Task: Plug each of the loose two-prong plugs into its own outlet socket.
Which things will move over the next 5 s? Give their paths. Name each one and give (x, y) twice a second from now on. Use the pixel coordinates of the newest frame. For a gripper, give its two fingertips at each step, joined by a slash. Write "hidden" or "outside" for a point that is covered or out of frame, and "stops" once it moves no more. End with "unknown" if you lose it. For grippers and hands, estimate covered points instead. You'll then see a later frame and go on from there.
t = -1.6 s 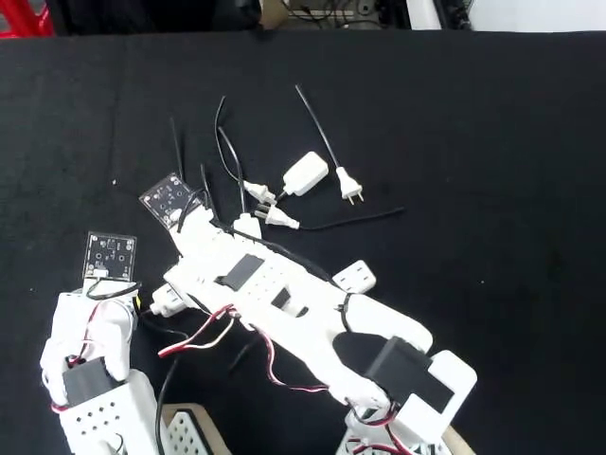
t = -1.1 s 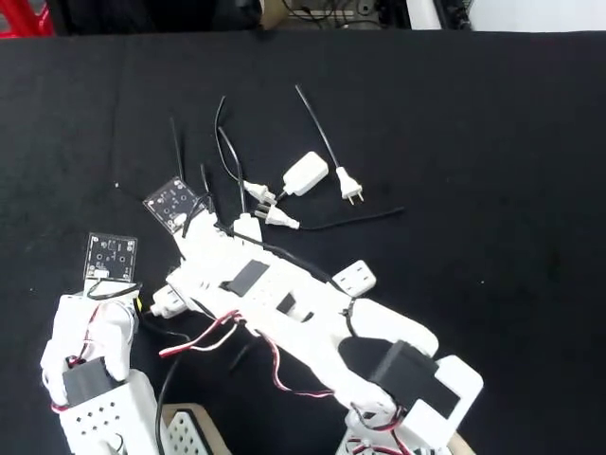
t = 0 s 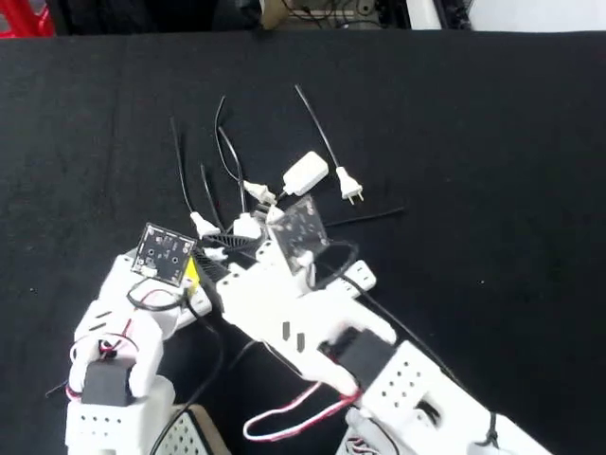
white two-prong plug with black cord: (218, 254) (228, 253) (231, 251) (223, 247) (217, 243) (223, 249) hidden hidden hidden (298, 264) (296, 265)
left gripper: (172, 252)/(192, 257) (179, 237)/(195, 239) (180, 231)/(195, 232) (172, 240)/(191, 243) (178, 259)/(198, 264) (186, 250)/(201, 253) (171, 276)/(184, 281) (157, 303)/(170, 310) (156, 311)/(168, 319) stops
right gripper: (193, 248)/(204, 238) (201, 245)/(213, 236) (203, 241)/(216, 232) (196, 237)/(208, 228) (191, 234)/(202, 225) (198, 239)/(209, 230) (245, 225)/(256, 217) (277, 223)/(288, 215) (276, 242)/(288, 234) (281, 253)/(293, 246) (278, 254)/(291, 246)

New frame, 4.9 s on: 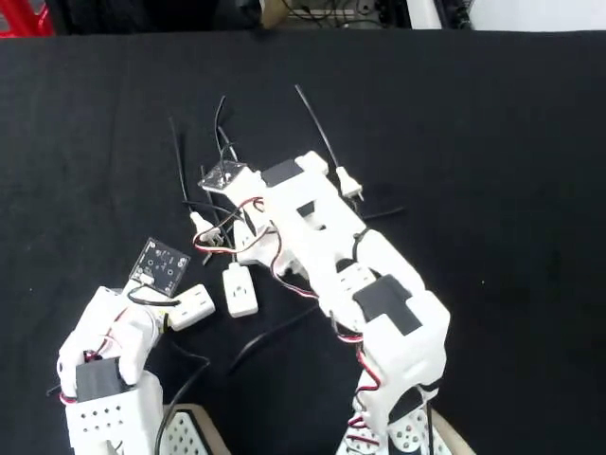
white two-prong plug with black cord: (295, 265) (300, 264) (306, 262) (311, 261) (310, 265) (310, 266) (308, 269) (309, 273) (310, 276) hidden (234, 217)
left gripper: (156, 311)/(168, 319) (156, 311)/(168, 319) (156, 311)/(168, 319) (156, 311)/(168, 319) (156, 311)/(168, 319) (156, 311)/(168, 319) (156, 311)/(168, 319) (156, 311)/(168, 319) (156, 311)/(168, 319) (156, 311)/(168, 319) (173, 280)/(185, 285)
right gripper: (277, 254)/(290, 246) (282, 252)/(295, 243) (286, 251)/(300, 240) (290, 249)/(305, 237) (289, 256)/(315, 240) (293, 254)/(319, 238) (298, 259)/(322, 243) (296, 266)/(317, 252) (297, 268)/(312, 258) (268, 253)/(281, 245) (233, 223)/(246, 214)

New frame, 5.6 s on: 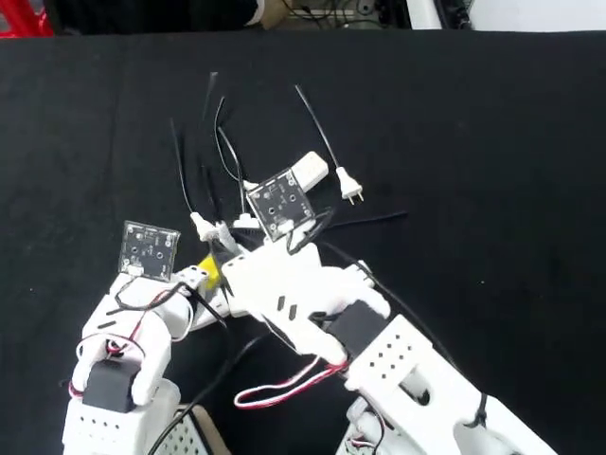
white two-prong plug with black cord: (227, 240) (225, 245) (224, 250) (223, 256) (222, 261) hidden hidden hidden hidden hidden hidden
left gripper: (200, 250)/(214, 255) (200, 257)/(215, 263) (199, 250)/(212, 254) (199, 243)/(209, 245) (198, 241)/(205, 241) (175, 258)/(184, 259) (105, 280)/(118, 280) (111, 290)/(123, 291) (112, 291)/(124, 292) (113, 292)/(125, 293) (119, 292)/(132, 293)
right gripper: (212, 239)/(229, 230) (210, 245)/(230, 234) (209, 250)/(226, 239) (207, 255)/(223, 243) (208, 262)/(222, 249) (215, 274)/(228, 263) (209, 292)/(223, 283) (210, 297)/(223, 288) (209, 298)/(223, 289) (209, 302)/(222, 293) (203, 306)/(224, 292)

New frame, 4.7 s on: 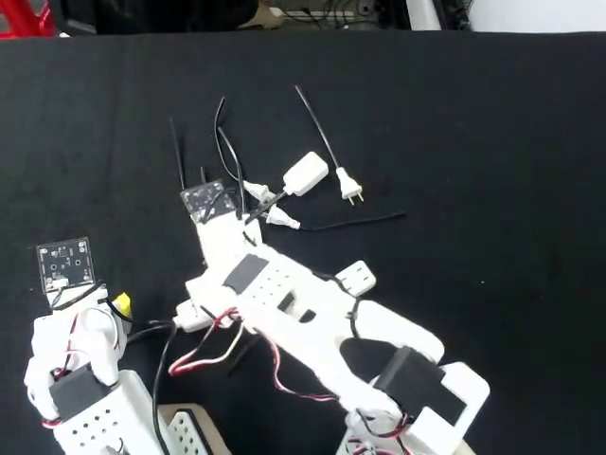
white outlet socket with black cord: (201, 312) (201, 315) (201, 314) (202, 314) (202, 314) (199, 309) hidden (157, 177) (159, 173) hidden hidden
left gripper: (113, 292)/(125, 293) (124, 292)/(136, 294) (149, 291)/(161, 296) (168, 295)/(182, 307) (183, 301)/(203, 330) (190, 297)/(209, 326) (164, 264)/(184, 283) (144, 201)/(170, 210) (145, 170)/(176, 175) (200, 185)/(230, 197) (260, 214)/(287, 231)
right gripper: (207, 304)/(221, 295) (200, 307)/(226, 291) (226, 294)/(255, 276) (288, 270)/(313, 252) (341, 257)/(368, 243) (363, 251)/(390, 240) (362, 251)/(390, 240) (359, 249)/(386, 238) (376, 254)/(403, 244) (453, 268)/(479, 263) outside

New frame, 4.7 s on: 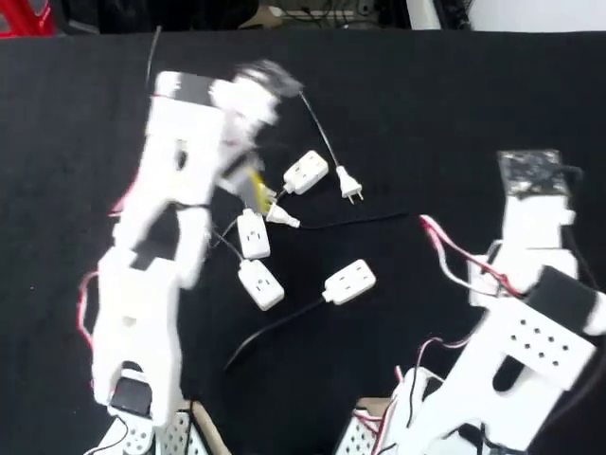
white outlet socket with black cord: (349, 282) (349, 282) (349, 282) (343, 283) (327, 284) (291, 296) (243, 316) (194, 337) (205, 319) stops
left gripper: (237, 197)/(264, 213) (275, 226)/(302, 244) (313, 255)/(339, 274) (332, 271)/(356, 292) (321, 269)/(340, 291) (288, 280)/(305, 304) (239, 299)/(257, 325) (190, 318)/(209, 347) (184, 303)/(199, 329) (182, 308)/(194, 335) (182, 308)/(195, 336)
right gripper: (495, 275)/(521, 273) outside outside outside outside outside outside (357, 185)/(385, 180) (313, 192)/(338, 181) (346, 185)/(373, 177) (341, 183)/(367, 176)

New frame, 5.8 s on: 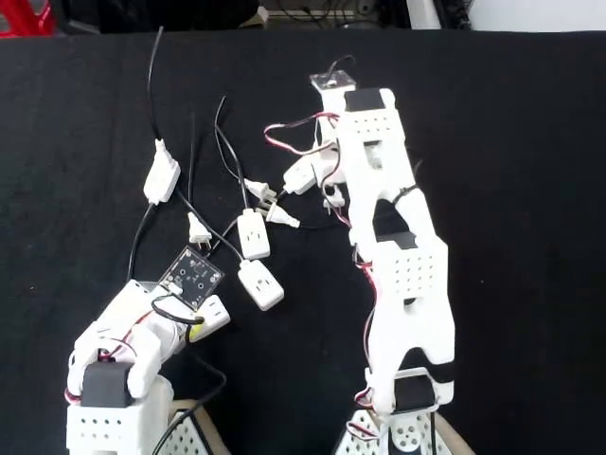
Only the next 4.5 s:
white two-prong plug with black cord: (332, 194) (331, 194) (329, 197) (331, 198) (331, 199) (330, 199) (323, 200) (311, 202) (316, 195) (331, 169)
right gripper: (324, 186)/(348, 180) (321, 188)/(343, 183) (322, 188)/(341, 184) (324, 189)/(341, 186) (325, 192)/(341, 190) (323, 192)/(339, 191) (315, 194)/(331, 191) (300, 197)/(315, 192) (308, 189)/(323, 185) (324, 163)/(339, 160)

